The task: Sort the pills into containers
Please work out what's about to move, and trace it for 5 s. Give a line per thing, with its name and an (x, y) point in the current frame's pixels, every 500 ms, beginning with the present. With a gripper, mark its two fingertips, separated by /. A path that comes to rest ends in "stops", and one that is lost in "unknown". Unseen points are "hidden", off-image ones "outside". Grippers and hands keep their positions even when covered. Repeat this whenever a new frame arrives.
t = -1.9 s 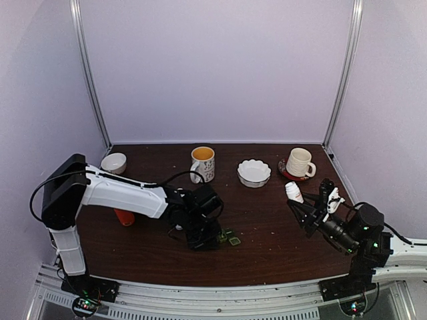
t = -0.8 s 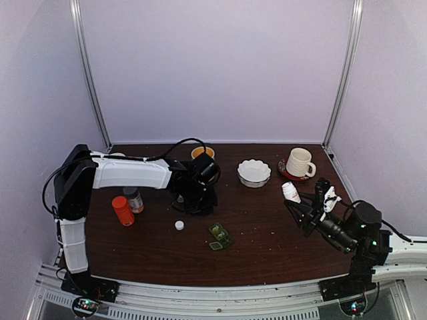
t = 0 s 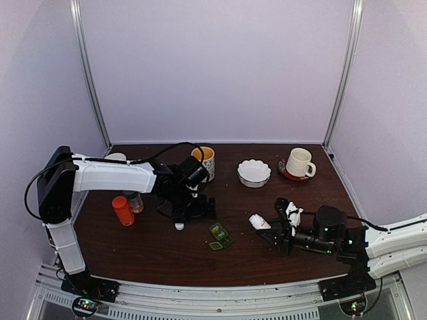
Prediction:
white pill bottle: (260, 223) (252, 229) (250, 230) (248, 236) (244, 243) (237, 244) stops
robot's left gripper: (191, 222)/(216, 218) (205, 236)/(228, 230) (214, 235)/(231, 228) (217, 234)/(227, 230) stops
robot's right gripper: (257, 232)/(261, 225) (248, 238)/(252, 231) (247, 238)/(251, 231) (245, 245)/(248, 237) (242, 252)/(245, 245) (234, 252)/(237, 245) (233, 252)/(237, 247) (233, 252)/(237, 247) (230, 249)/(234, 244) (232, 249)/(236, 245) (233, 250)/(238, 246)

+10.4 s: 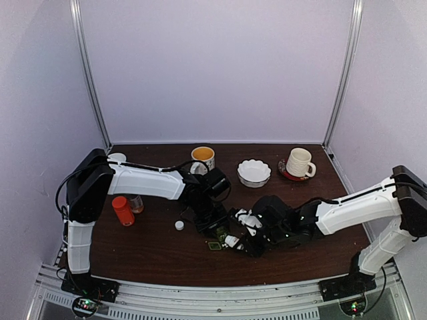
white pill bottle: (234, 243) (235, 243) (235, 242) (234, 240) (234, 242) (234, 241) (243, 238) (255, 222) (270, 194) (283, 158) (292, 138)
robot's left gripper: (218, 237)/(228, 231) (218, 237)/(228, 231) (218, 237)/(228, 231) (218, 237)/(228, 231) (218, 237)/(228, 231) (218, 237)/(228, 231) (218, 237)/(229, 231) (216, 240)/(233, 230) (211, 238)/(233, 227) (198, 232)/(222, 222) (177, 203)/(203, 197)
robot's right gripper: (235, 249)/(239, 244) (235, 251)/(239, 246) (235, 249)/(240, 244) (235, 247)/(239, 241) (234, 249)/(239, 244) (234, 249)/(239, 244) (242, 245)/(246, 239) (250, 231)/(255, 224) (266, 203)/(272, 195) (277, 165)/(285, 158) (286, 139)/(296, 133)

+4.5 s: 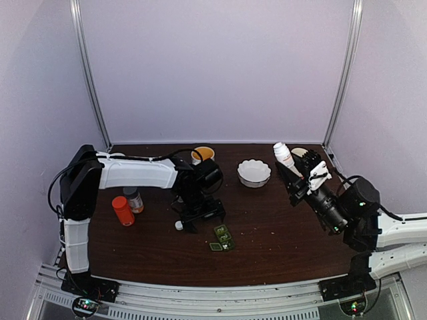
white pill bottle: (284, 155) (293, 136) (289, 134) (277, 149) (267, 166) (259, 178) (249, 192) (236, 193) (226, 190) (222, 191) (222, 191)
white bottle cap: (179, 225) (179, 225) (179, 225) (179, 225) (180, 226) (180, 222) (184, 203) (195, 180) (203, 175) (208, 177) (210, 179)
robot's left gripper: (197, 231)/(222, 221) (176, 202)/(202, 196) (166, 213)/(187, 217) (168, 219)/(186, 224) (175, 224)/(187, 227) (178, 224)/(185, 227) (180, 207)/(187, 209) (192, 167)/(198, 167) (208, 175)/(212, 174) (211, 176)/(213, 174) (211, 177)/(213, 176)
robot's right gripper: (278, 162)/(286, 155) (285, 139)/(295, 133) (286, 135)/(296, 129) (267, 160)/(275, 153) (258, 176)/(265, 167) (255, 185)/(260, 175) (245, 199)/(248, 190) (232, 205)/(234, 196) (221, 200)/(223, 190) stops

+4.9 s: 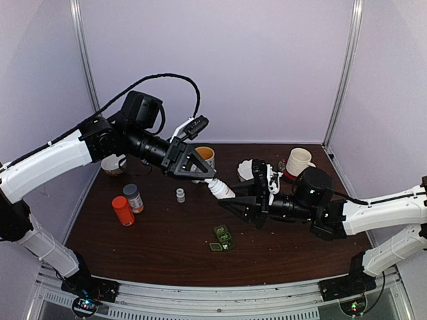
white pill bottle: (222, 191) (223, 191) (219, 196) (217, 196) (216, 192) (215, 185) (215, 180) (214, 182) (213, 186) stops
white bottle cap: (209, 179) (210, 181) (207, 188) (206, 189) (205, 184) (206, 176) (207, 171) (205, 173) (203, 177) stops
robot's left gripper: (211, 177)/(213, 175) (211, 179)/(213, 178) (208, 187)/(210, 186) (207, 188)/(211, 187) (208, 185)/(212, 185) (207, 188)/(214, 188) (202, 180)/(216, 182) (192, 165)/(201, 164) (200, 177)/(207, 175) stops
robot's right gripper: (219, 199)/(221, 190) (220, 198)/(223, 189) (215, 204)/(217, 194) (214, 203)/(216, 194) (212, 199)/(215, 191) (211, 194)/(214, 187) (211, 188)/(214, 180) (211, 190)/(214, 182) (210, 195)/(213, 187) stops

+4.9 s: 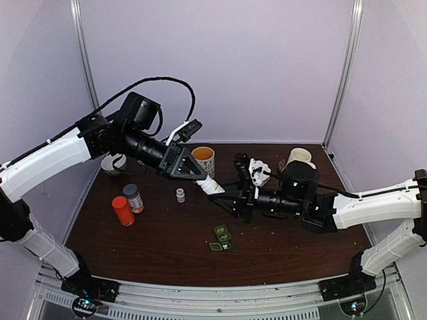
white pill bottle: (213, 187) (214, 185) (217, 181) (221, 177) (223, 173) (222, 181) (222, 191) (222, 192) (222, 193) (221, 179) (220, 161)
white bottle cap: (203, 179) (204, 176) (208, 172) (212, 169) (214, 164) (213, 172) (212, 183) (211, 184) (210, 186) (210, 171) (211, 151)
robot's left gripper: (202, 178)/(206, 177) (204, 177)/(208, 174) (209, 173)/(213, 169) (212, 166)/(216, 161) (215, 167)/(218, 164) (215, 171)/(216, 173) (215, 188)/(218, 189) (219, 202)/(223, 199) (216, 193)/(220, 192) (208, 174)/(209, 181) (200, 163)/(203, 196)
robot's right gripper: (209, 196)/(212, 188) (210, 192)/(214, 185) (215, 187)/(221, 180) (216, 179)/(223, 172) (218, 182)/(222, 175) (219, 188)/(219, 182) (221, 202)/(224, 194) (228, 209)/(230, 198) (223, 203)/(226, 194) (213, 191)/(212, 185) (217, 169)/(216, 163)

